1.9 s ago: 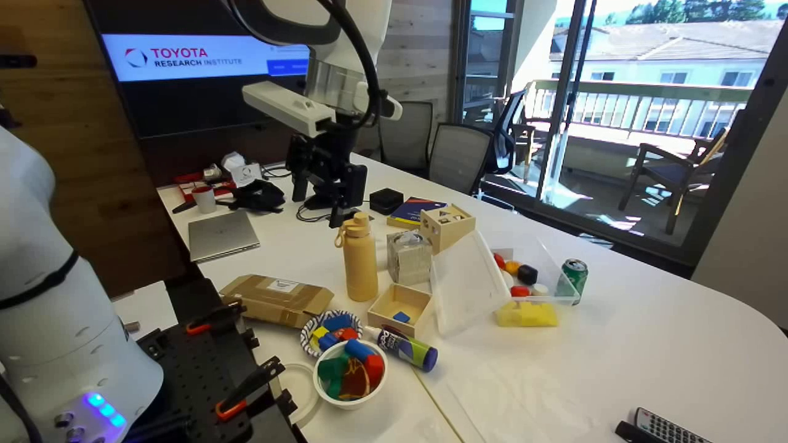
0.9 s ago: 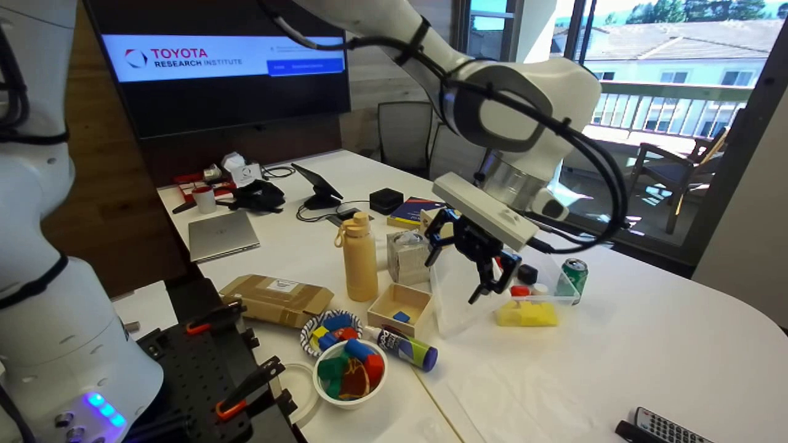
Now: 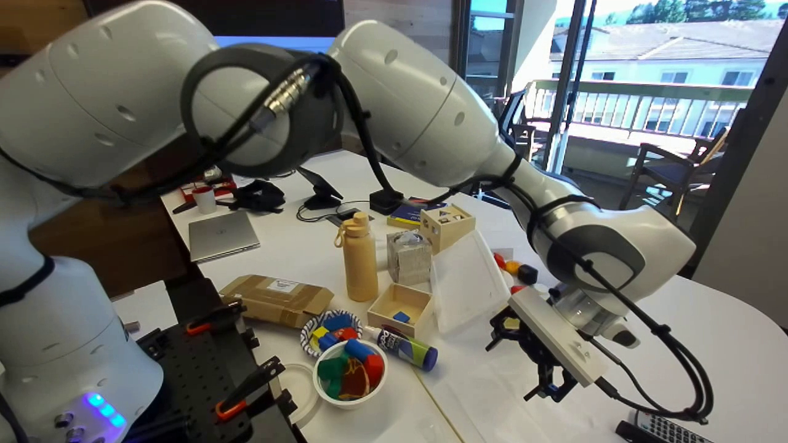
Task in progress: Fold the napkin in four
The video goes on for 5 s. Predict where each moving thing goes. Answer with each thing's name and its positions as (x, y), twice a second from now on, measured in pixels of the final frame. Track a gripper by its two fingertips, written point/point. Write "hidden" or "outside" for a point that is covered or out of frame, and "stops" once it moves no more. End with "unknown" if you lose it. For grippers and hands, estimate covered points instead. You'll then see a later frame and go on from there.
white paper napkin: (517, 406) (517, 406) (517, 406) (517, 406) (517, 406) (516, 405) (513, 402) (511, 400) (511, 384) (518, 381) (524, 381)
gripper: (526, 395)/(490, 351) (541, 420)/(507, 375) outside/(512, 396) outside/(515, 405) outside/(509, 420) outside/(504, 429) outside outside (529, 417)/(528, 417) (548, 416)/(547, 415) (560, 399)/(560, 398)

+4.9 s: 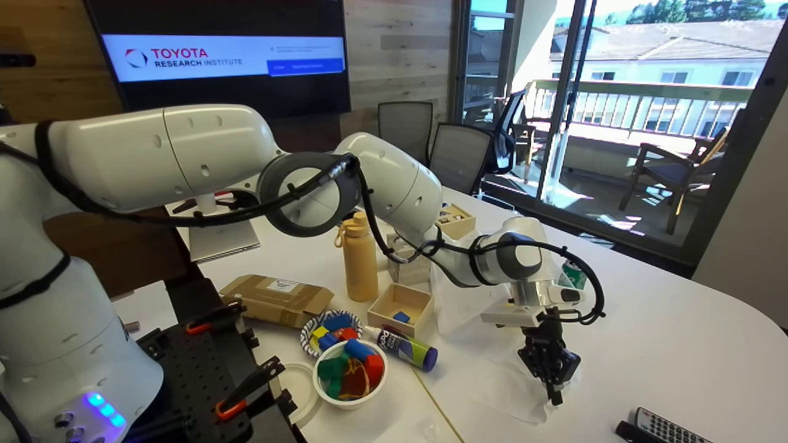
white paper napkin: (523, 381) (526, 380) (527, 380) (528, 380) (528, 380) (525, 382) (516, 382) (507, 384) (496, 384) stops
gripper: (557, 402)/(556, 402) (565, 399)/(564, 398) (560, 394)/(559, 394) (568, 387)/(567, 387) (566, 369)/(565, 369) (507, 395)/(507, 395) (488, 397)/(488, 397) (488, 394)/(477, 397) (488, 385)/(460, 389) (500, 381)/(466, 384) (499, 374)/(460, 387)

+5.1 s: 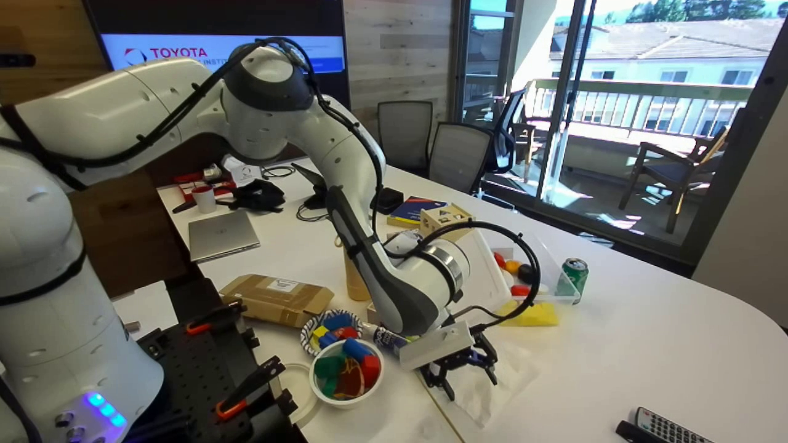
white paper napkin: (496, 384) (496, 384) (497, 384) (498, 382) (501, 380) (507, 381) (519, 402) (529, 409) (535, 407) (536, 406) (537, 401)
gripper: (491, 380)/(453, 394) (479, 420)/(438, 438) (486, 402)/(447, 418) (489, 381)/(452, 397) (483, 390)/(462, 399) (480, 397)/(478, 398) (496, 419)/(493, 421) (512, 420)/(510, 422) (509, 404)/(507, 406) (515, 401)/(514, 404) (530, 385)/(529, 388)

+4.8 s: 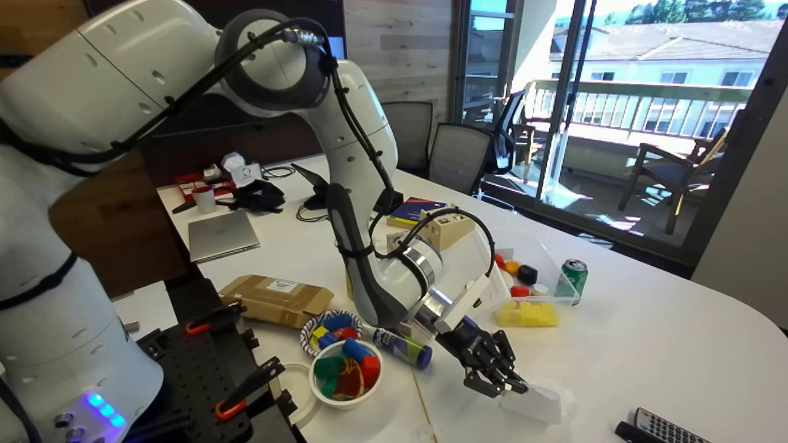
white paper napkin: (537, 401) (538, 400) (533, 409) (520, 420) (517, 412) (522, 404) (535, 403) (542, 399) (547, 397) (552, 392) (557, 387)
gripper: (524, 390)/(523, 393) (527, 386)/(526, 388) (517, 402)/(515, 405) (502, 420)/(500, 423) (507, 394)/(505, 397) (514, 376)/(512, 379) (522, 381)/(521, 383) (531, 378)/(529, 380) (538, 372)/(536, 374) (543, 373)/(540, 374) (551, 364)/(549, 365)

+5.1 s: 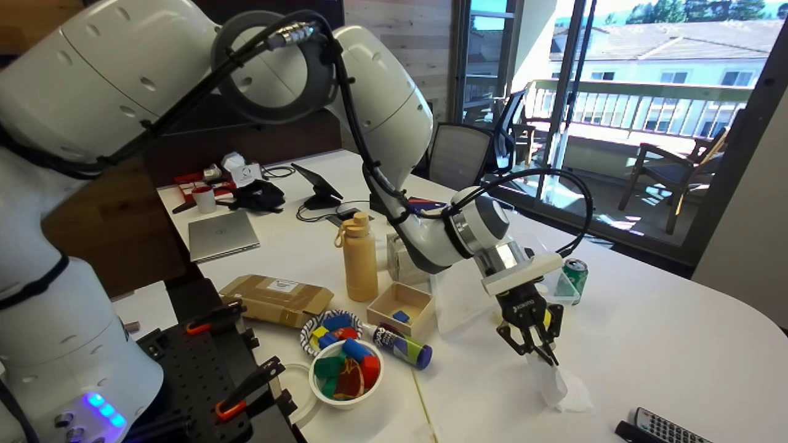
white paper napkin: (558, 386) (571, 381) (580, 370) (579, 363) (577, 366) (575, 368) (575, 379) (571, 408) (553, 399) (532, 373) (526, 364)
translucent plastic lid: (469, 283) (469, 283) (469, 283) (469, 283) (466, 285) (464, 287) (459, 289) stops
gripper: (553, 363)/(550, 364) (570, 360)/(567, 361) (582, 353)/(580, 354) (580, 344)/(578, 345) (585, 334)/(583, 335) (570, 352)/(569, 353) (562, 387)/(561, 389) (561, 431)/(560, 433) (561, 382)/(561, 385) (532, 359)/(532, 361) (528, 352)/(528, 354)

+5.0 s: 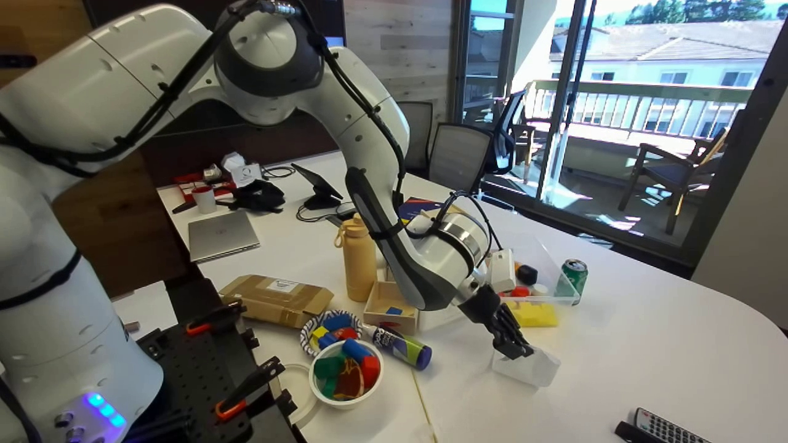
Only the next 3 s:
white paper napkin: (526, 364) (521, 342) (516, 340) (513, 339) (505, 343) (504, 349) (509, 352)
gripper: (528, 352)/(528, 354) (524, 325)/(525, 327) (519, 318)/(520, 320) (516, 323)/(517, 325) (494, 328)/(495, 329) (487, 339)/(489, 340) (488, 335)/(497, 345)

